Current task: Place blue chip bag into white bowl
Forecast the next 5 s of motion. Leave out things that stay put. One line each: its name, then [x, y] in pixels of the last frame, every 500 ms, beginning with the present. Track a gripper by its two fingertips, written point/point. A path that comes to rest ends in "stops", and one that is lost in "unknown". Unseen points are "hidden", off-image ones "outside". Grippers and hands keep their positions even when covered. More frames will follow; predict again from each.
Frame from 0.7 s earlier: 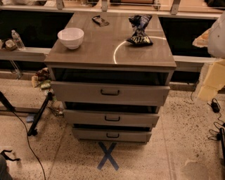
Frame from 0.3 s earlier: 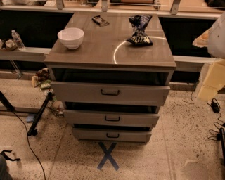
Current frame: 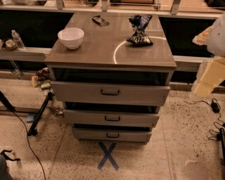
robot gripper: [195, 97]/[193, 41] [173, 81]/[186, 35] [159, 65]/[178, 35] [151, 53]/[172, 36] [150, 47]/[171, 31] [145, 48]/[164, 33] [137, 47]/[152, 36] [132, 45]/[147, 34] [128, 43]/[142, 32] [126, 41]/[138, 32] [130, 39]/[134, 36]

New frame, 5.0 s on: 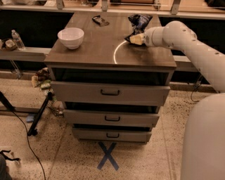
blue chip bag: [139, 30] [128, 25] [118, 21] [107, 17] [96, 14] [83, 12] [74, 14] [68, 16] [67, 19] [67, 23] [68, 25]
robot gripper: [130, 39]/[134, 36] [122, 35]/[125, 31] [114, 31]/[117, 27] [105, 27]/[107, 24] [92, 23]/[96, 20] [80, 22]/[83, 19] [71, 23]/[75, 20] [65, 24]/[69, 21] [63, 25]/[67, 22] [58, 28]/[68, 21] [58, 30]/[74, 19]

